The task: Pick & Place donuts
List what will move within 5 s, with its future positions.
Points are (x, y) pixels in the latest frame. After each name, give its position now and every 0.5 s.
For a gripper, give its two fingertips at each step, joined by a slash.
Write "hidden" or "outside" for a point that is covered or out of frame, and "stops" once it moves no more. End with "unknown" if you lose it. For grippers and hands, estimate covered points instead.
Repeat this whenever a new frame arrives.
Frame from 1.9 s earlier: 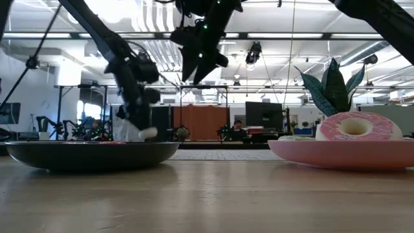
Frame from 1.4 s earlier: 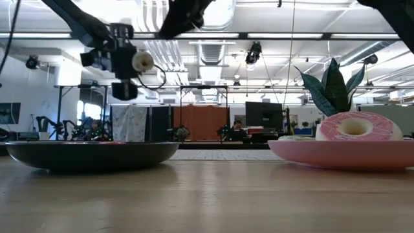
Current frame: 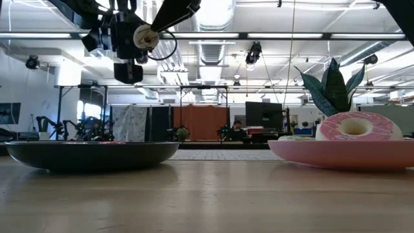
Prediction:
cream-colored donut: (146, 38) (153, 36) (156, 39) (164, 46) (154, 69) (121, 91) (112, 121) (114, 140) (115, 147) hidden hidden
robot's left gripper: (148, 45)/(148, 45) (156, 42)/(156, 42) (158, 46)/(158, 46) (160, 64)/(161, 54) (127, 70)/(128, 59) (105, 60)/(106, 48) (104, 61)/(104, 49) (106, 62)/(105, 51) stops
robot's right gripper: (153, 30)/(155, 31) (153, 32)/(155, 34) (153, 32)/(155, 34) (164, 42)/(164, 42) (155, 61)/(155, 61) (124, 72)/(124, 72) (119, 109)/(119, 109) (116, 137)/(116, 137) (115, 135)/(131, 148) (132, 126)/(147, 134) (145, 87)/(158, 94)

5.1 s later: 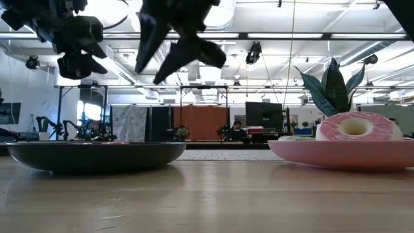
robot's left gripper: (105, 68)/(104, 57) (99, 83)/(100, 72) (99, 63)/(98, 48) (93, 57)/(89, 43) (90, 59)/(87, 45) (97, 57)/(95, 42) (119, 19)/(113, 5) (118, 26)/(109, 14) (114, 46)/(106, 32) (101, 30)/(89, 15) (66, 23)/(43, 14)
robot's right gripper: (141, 75)/(154, 83) outside/(149, 15) outside outside/(155, 12) (248, 13)/(253, 26) outside/(281, 4) (326, 19)/(319, 32) (336, 45)/(328, 56) (336, 58)/(329, 69) stops

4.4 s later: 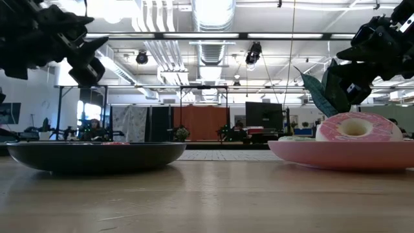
robot's left gripper: (107, 38)/(96, 23) (63, 13)/(40, 0) (83, 46)/(67, 39) (88, 49)/(74, 43) stops
robot's right gripper: (337, 58)/(329, 69) (336, 58)/(330, 69) (337, 58)/(329, 69) (336, 58)/(329, 69) (336, 58)/(330, 69) (337, 58)/(329, 69) (341, 27)/(332, 36) (346, 34)/(336, 40) (343, 47)/(333, 52) stops

